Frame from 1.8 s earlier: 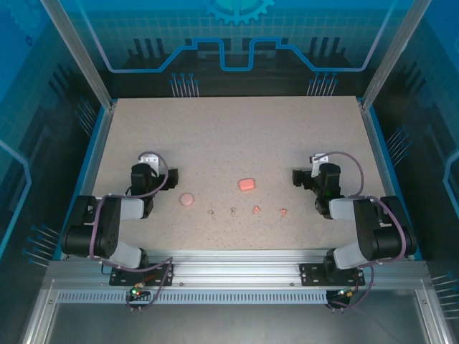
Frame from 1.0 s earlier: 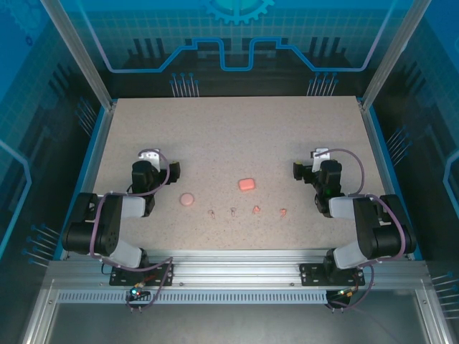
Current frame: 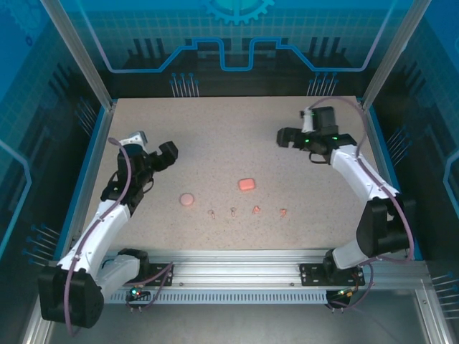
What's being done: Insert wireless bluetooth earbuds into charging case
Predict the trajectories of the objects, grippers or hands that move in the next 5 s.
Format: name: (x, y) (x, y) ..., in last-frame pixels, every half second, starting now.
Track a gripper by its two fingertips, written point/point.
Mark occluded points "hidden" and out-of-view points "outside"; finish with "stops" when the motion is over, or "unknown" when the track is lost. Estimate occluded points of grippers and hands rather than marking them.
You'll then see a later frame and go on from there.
pink rectangular charging case: (247, 184) (247, 184) (247, 184) (247, 184) (248, 180) (251, 173) (254, 166) (254, 163) (253, 163) stops
robot's left gripper: (149, 155)/(171, 146) (179, 167)/(197, 155) (185, 169)/(201, 154) (186, 165)/(202, 150) (186, 165)/(202, 150) (196, 168)/(211, 153) (218, 175)/(233, 166) (234, 172)/(247, 168) (244, 163)/(251, 160) (246, 162)/(250, 161) (247, 162)/(250, 161)
robot's right gripper: (282, 136)/(304, 140) (242, 178)/(265, 175) (238, 183)/(259, 180) (239, 186)/(259, 183) (239, 186)/(257, 184) (241, 184)/(255, 184) (252, 163)/(264, 171) (244, 154)/(255, 164) (241, 156)/(252, 166) (241, 156)/(251, 167) (243, 146)/(258, 163)

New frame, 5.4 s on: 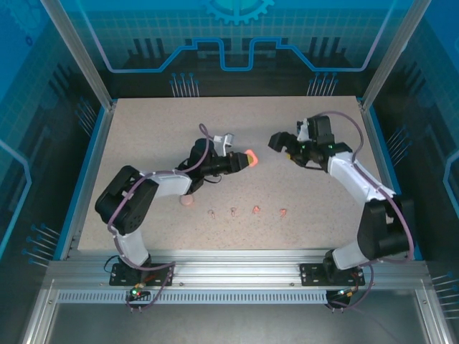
robot's left gripper: (250, 159)/(252, 159) (250, 159)/(252, 159) (248, 162)/(250, 162) (248, 160)/(250, 160) (249, 157)/(251, 157) (250, 157)/(252, 157) (249, 156)/(251, 157) (231, 143)/(241, 144) (237, 147)/(243, 148) (247, 161)/(250, 161) (247, 161)/(251, 161)
robot's right gripper: (271, 143)/(286, 154) (257, 156)/(269, 159) (252, 158)/(263, 160) (263, 159)/(274, 164) (257, 160)/(264, 163) (254, 156)/(258, 158) (254, 157)/(254, 157) (262, 152)/(262, 152) (263, 158)/(263, 158) (260, 161)/(260, 161) (259, 160)/(259, 160)

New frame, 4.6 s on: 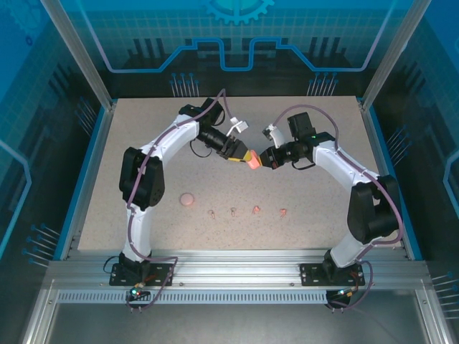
pink rectangular charging case: (253, 159) (252, 159) (251, 158) (252, 158) (245, 154) (236, 149) (225, 144) (214, 139) stops
robot's left gripper: (246, 161)/(250, 162) (247, 161)/(251, 161) (249, 163)/(252, 163) (250, 163)/(252, 163) (244, 164)/(245, 165) (233, 154)/(236, 157) (222, 148)/(226, 150) (212, 140)/(217, 142) stops
robot's right gripper: (260, 160)/(260, 160) (259, 159)/(259, 159) (258, 159)/(258, 159) (257, 158)/(259, 158) (276, 139)/(298, 139) (295, 148)/(317, 158) (264, 191)/(283, 202) (251, 201)/(265, 210) (251, 204)/(263, 212) stops

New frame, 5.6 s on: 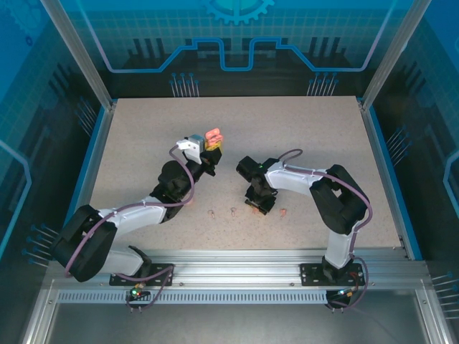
pink rectangular charging case: (214, 138) (214, 138) (214, 139) (217, 140) (220, 135) (236, 124) (247, 117) (251, 116) stops
pink earbud: (256, 209) (256, 209) (256, 210) hidden hidden hidden (255, 110) hidden hidden hidden hidden
robot's left gripper: (215, 140)/(219, 141) (215, 141)/(219, 142) (215, 141)/(219, 143) (217, 142)/(221, 144) (220, 137)/(224, 140) (236, 128)/(241, 131) (249, 117)/(254, 121) (252, 118)/(257, 121) stops
robot's right gripper: (255, 206)/(261, 211) (256, 207)/(261, 210) (256, 207)/(260, 209) (254, 182)/(259, 184) (263, 138)/(269, 139) (258, 112)/(264, 112) (255, 110)/(261, 108) (251, 111)/(256, 109) (253, 114)/(258, 113) (251, 114)/(255, 113) (251, 117)/(256, 116)

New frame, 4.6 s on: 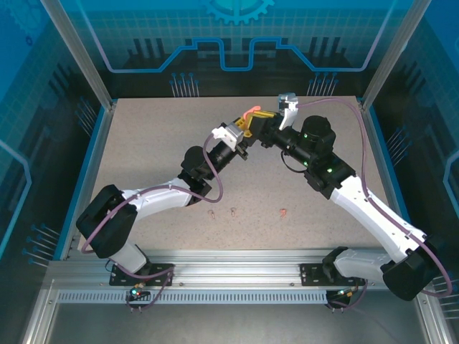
pink rectangular charging case: (252, 117) (253, 118) (254, 118) (253, 117) (251, 115) (251, 115) (253, 117) (255, 119) (256, 121) hidden (255, 128)
pink earbud: hidden hidden (250, 121) (249, 120) (248, 118) (248, 118) hidden hidden hidden hidden (253, 132)
robot's left gripper: (253, 118)/(257, 121) (254, 120)/(258, 123) (254, 120)/(259, 123) (254, 119)/(258, 122) (253, 117)/(257, 121) (253, 117)/(257, 121) (254, 119)/(259, 123) (256, 121)/(260, 125) (257, 123)/(261, 127) (259, 124)/(262, 128) (258, 128)/(261, 132)
robot's right gripper: (251, 114)/(255, 113) (252, 118)/(256, 117) (254, 119)/(258, 118) (253, 117)/(257, 116) (252, 114)/(256, 114) (252, 115)/(255, 114) (251, 116)/(255, 115) (253, 119)/(257, 118) (249, 120)/(259, 118) (250, 111)/(264, 112) (287, 112)/(303, 117)

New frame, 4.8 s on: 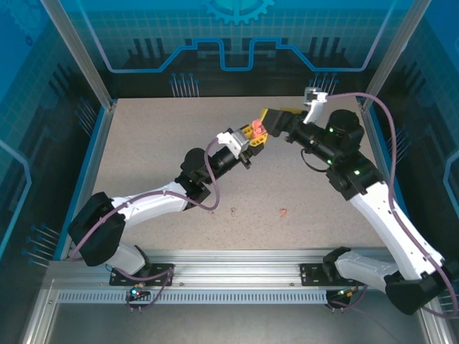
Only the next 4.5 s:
pink rectangular charging case: (258, 127) (250, 129) (241, 127) stops
pink earbud: (257, 131) (247, 133) (238, 132) stops
robot's left gripper: (261, 126)/(265, 131) (249, 130)/(253, 134) (241, 128)/(245, 132) (238, 130)/(242, 134) stops
robot's right gripper: (265, 107)/(281, 110) (290, 138)/(309, 148) (284, 197)/(297, 201) (278, 205)/(292, 207) (278, 208)/(290, 210) (278, 208)/(288, 210) (282, 210)/(291, 212) (282, 210)/(289, 212) (282, 210)/(287, 211) (280, 195)/(286, 195)

